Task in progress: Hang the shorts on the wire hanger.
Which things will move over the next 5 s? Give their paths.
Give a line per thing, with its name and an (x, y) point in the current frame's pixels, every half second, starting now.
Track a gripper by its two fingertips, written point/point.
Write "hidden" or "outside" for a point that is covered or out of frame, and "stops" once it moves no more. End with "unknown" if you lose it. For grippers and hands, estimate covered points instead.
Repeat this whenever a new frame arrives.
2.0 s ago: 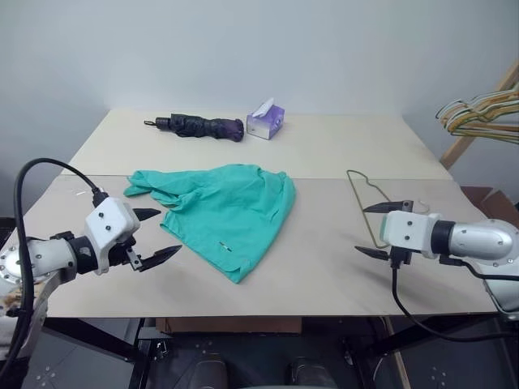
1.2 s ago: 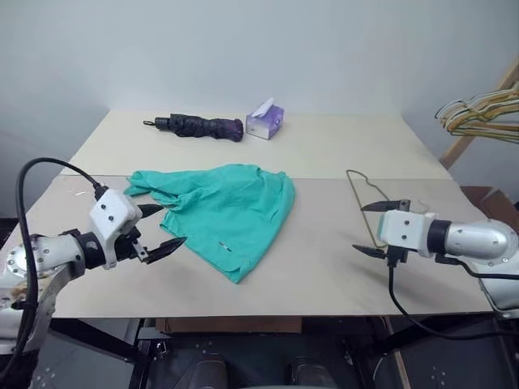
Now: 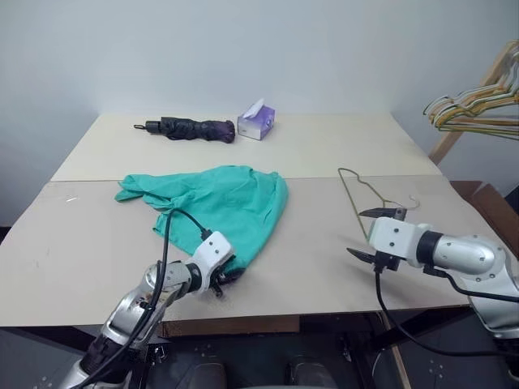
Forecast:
teal shorts: (220, 211) (214, 212) (204, 217) (200, 221) (203, 220) (221, 241) (221, 232) (226, 233) (231, 233) stops
left gripper: (236, 257)/(246, 270) (222, 261)/(227, 265) (179, 261)/(186, 266) (158, 263)/(166, 270) (154, 263)/(161, 269) (161, 261)/(167, 267) (167, 249)/(173, 255) (163, 280)/(168, 286) (158, 310)/(162, 317) (168, 297)/(169, 319) (197, 231)/(205, 272)
right gripper: (358, 214)/(346, 248) (341, 206)/(332, 239) (298, 205)/(295, 233) (268, 202)/(272, 222) (278, 216)/(278, 219) (302, 253)/(303, 260) (294, 234)/(296, 239) (298, 247)/(301, 251) (302, 260)/(306, 264) (311, 255)/(316, 271) (339, 205)/(334, 208)

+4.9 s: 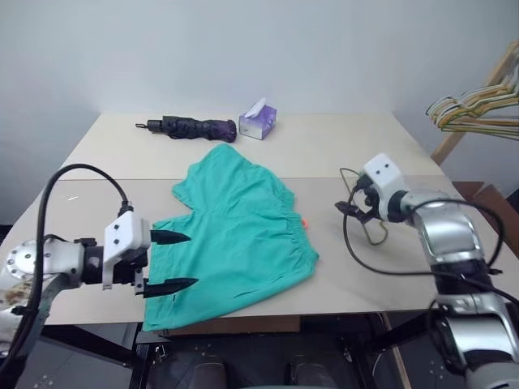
green wire hanger: (372, 204) (366, 202) (364, 202) (353, 190) (301, 151) (262, 146) (259, 152) (244, 138) (233, 117) (247, 121) (248, 121)
left gripper: (191, 238)/(199, 280) (217, 200)/(230, 242) (219, 200)/(232, 243) (220, 186)/(241, 207) (246, 162)/(255, 164) (256, 147)/(262, 147) (252, 154)/(257, 155) (240, 145)/(244, 146) (218, 126)/(222, 129) (228, 134)/(232, 137) (230, 134)/(234, 137)
right gripper: (339, 202)/(334, 205) (339, 216)/(335, 222) (348, 216)/(345, 220) (347, 211)/(345, 214) (315, 193)/(312, 195) (289, 198)/(287, 201) (288, 201)/(286, 204) (307, 179)/(289, 201) (306, 217)/(301, 236) (284, 219)/(283, 235) (283, 220)/(281, 227)

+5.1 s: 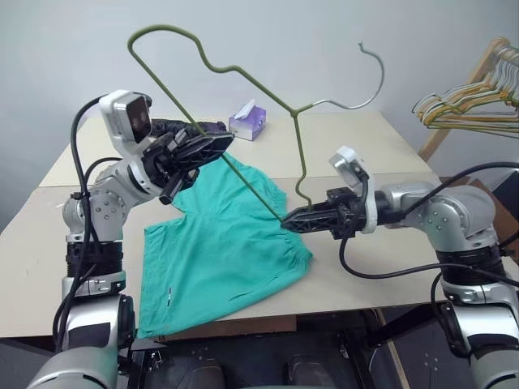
teal shorts: (225, 239) (225, 239) (225, 239) (225, 239) (225, 239) (221, 241) (223, 241) (227, 239) (230, 238) (233, 228) (225, 229)
green wire hanger: (248, 121) (257, 111) (321, 165) (331, 206) (334, 234) (316, 235) (317, 234) (319, 215) (305, 206) (301, 181) (283, 176)
left gripper: (230, 134)/(234, 137) (244, 138)/(246, 150) (200, 200)/(214, 221) (205, 207)/(218, 231) (211, 213)/(223, 239) (208, 219)/(221, 245) (209, 218)/(223, 244) (213, 220)/(227, 246) (212, 225)/(228, 251) (212, 224)/(229, 249) (205, 204)/(218, 231)
right gripper: (282, 220)/(281, 225) (278, 211)/(277, 215) (324, 237)/(323, 240) (341, 261)/(340, 264) (347, 280)/(346, 283) (346, 286)/(345, 289) (348, 280)/(348, 283) (354, 259)/(354, 262) (337, 248)/(337, 252) (325, 226)/(325, 230) (313, 220)/(312, 223)

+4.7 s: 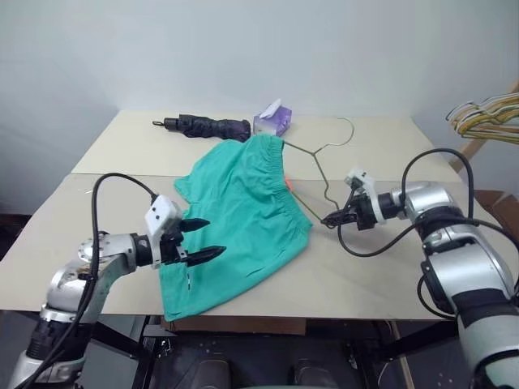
teal shorts: (234, 224) (220, 232) (207, 240) (199, 245) (198, 245) (198, 245) (194, 243) (191, 241) (201, 235) (213, 230) (223, 228)
green wire hanger: (300, 172) (272, 178) (245, 185) (231, 188) (229, 185) (225, 180) (223, 173) (221, 168) stops
left gripper: (210, 222)/(227, 248) (202, 193)/(211, 220) (195, 163)/(195, 193) (196, 163)/(194, 183) (195, 169)/(196, 182) (193, 172)/(195, 179) (188, 169)/(190, 175) (184, 167)/(187, 173) (183, 166)/(186, 173) (182, 167)/(185, 173) (180, 169)/(182, 176)
right gripper: (321, 220)/(320, 223) (307, 220)/(306, 223) (293, 220)/(292, 223) (285, 219)/(284, 223) (282, 213)/(280, 219) (277, 200)/(274, 214) (279, 211)/(269, 226) (276, 222)/(261, 236) (281, 208)/(275, 216) (289, 197)/(287, 200) (298, 188)/(296, 191)

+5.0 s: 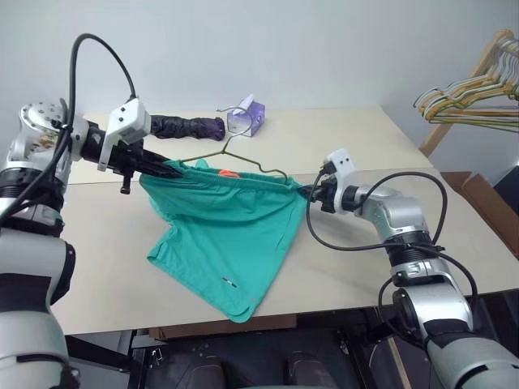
teal shorts: (223, 228) (228, 223) (232, 219) (236, 216) (237, 218) (238, 220) (241, 218) (248, 211) (311, 203) (391, 192) (450, 192)
green wire hanger: (220, 168) (220, 165) (221, 163) (221, 163) (222, 163) (223, 162) (235, 157) (266, 144) (356, 145) (462, 139) hidden
left gripper: (180, 169)/(182, 176) (181, 168)/(184, 174) (182, 167)/(185, 173) (182, 169)/(185, 174) (183, 168)/(186, 174) (184, 168)/(187, 174) (178, 152)/(185, 166) (164, 113)/(180, 144) (196, 150)/(209, 182) (208, 145)/(222, 176) (208, 137)/(225, 169)
right gripper: (298, 188)/(296, 191) (289, 175)/(287, 179) (281, 162)/(279, 167) (274, 153)/(272, 159) (278, 158)/(273, 167) (282, 163)/(274, 175) (291, 166)/(283, 178) (309, 169)/(305, 175) (371, 172)/(370, 177) (456, 159)/(455, 164) outside

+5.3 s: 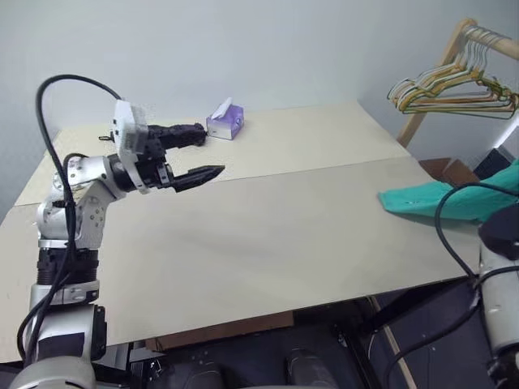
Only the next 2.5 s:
teal shorts: (478, 199) (473, 204) (470, 206) (465, 204) (468, 206) (483, 212)
left gripper: (208, 133)/(225, 167) (204, 106)/(217, 143) (196, 93)/(208, 131) (197, 92)/(208, 132) (187, 112)/(200, 149) (173, 143)/(189, 173)

